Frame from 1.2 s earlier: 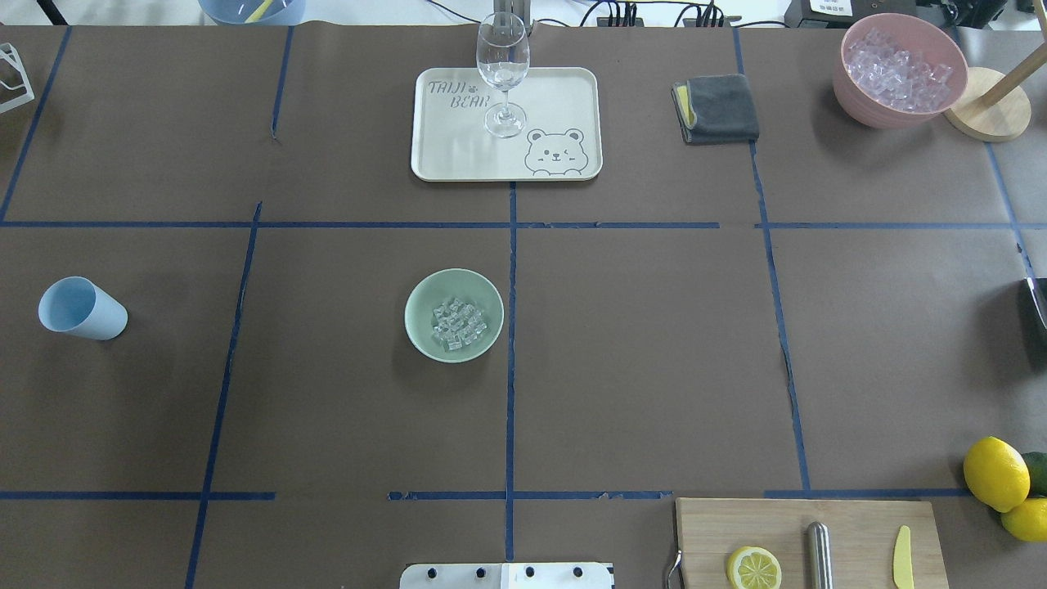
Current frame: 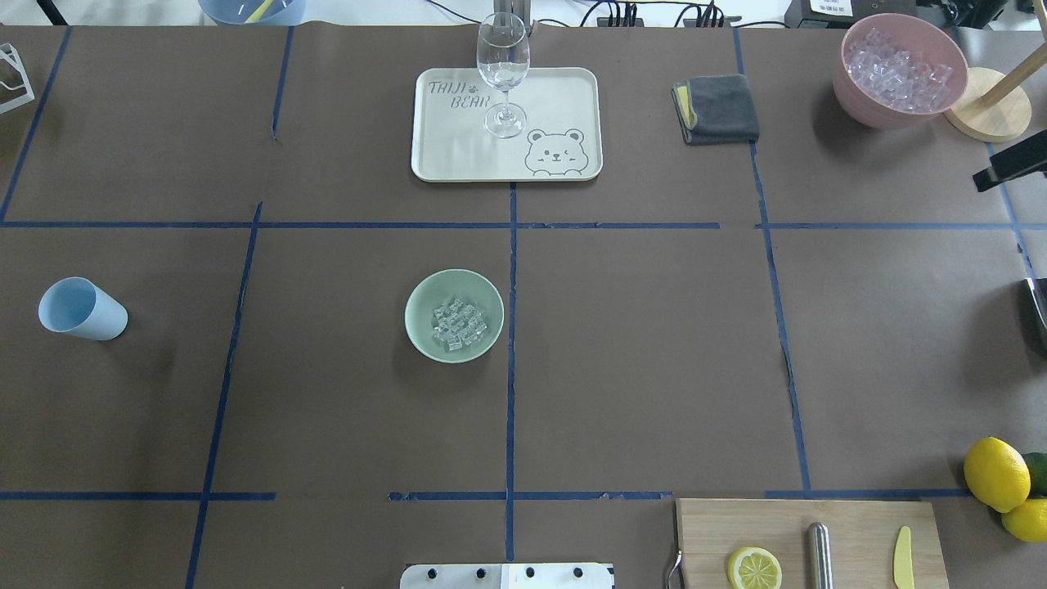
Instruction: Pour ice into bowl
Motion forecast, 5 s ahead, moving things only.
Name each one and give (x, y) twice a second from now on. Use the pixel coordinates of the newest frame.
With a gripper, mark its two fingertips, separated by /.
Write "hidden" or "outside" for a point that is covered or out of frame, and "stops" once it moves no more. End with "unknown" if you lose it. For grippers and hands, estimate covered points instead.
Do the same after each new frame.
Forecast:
green bowl with ice: (453, 316) (453, 316) (453, 316) (453, 316) (453, 316) (452, 315) (461, 302) (521, 268) (679, 276) (837, 284) (883, 292)
robot's right gripper: (980, 184)/(1040, 171) (765, 209)/(830, 206) (594, 285)/(661, 289) (498, 315)/(562, 322) (476, 318)/(534, 324) (501, 323)/(510, 323) (494, 310)/(497, 310) (569, 268)/(572, 268) (762, 250)/(765, 251) (917, 273)/(920, 273) (921, 279)/(924, 279)

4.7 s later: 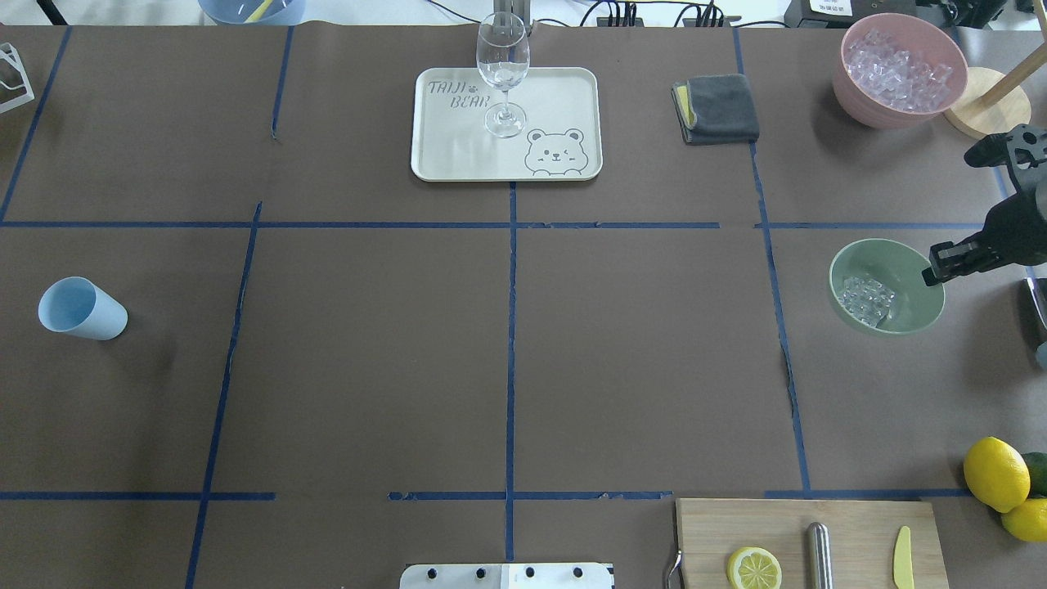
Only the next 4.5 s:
green bowl with ice: (885, 286) (882, 294) (878, 301) stops
robot's right gripper: (925, 279)/(928, 278) (919, 282)/(921, 282) (912, 300)/(914, 300) (897, 296)/(920, 294) (936, 273)/(988, 267) outside outside outside stops

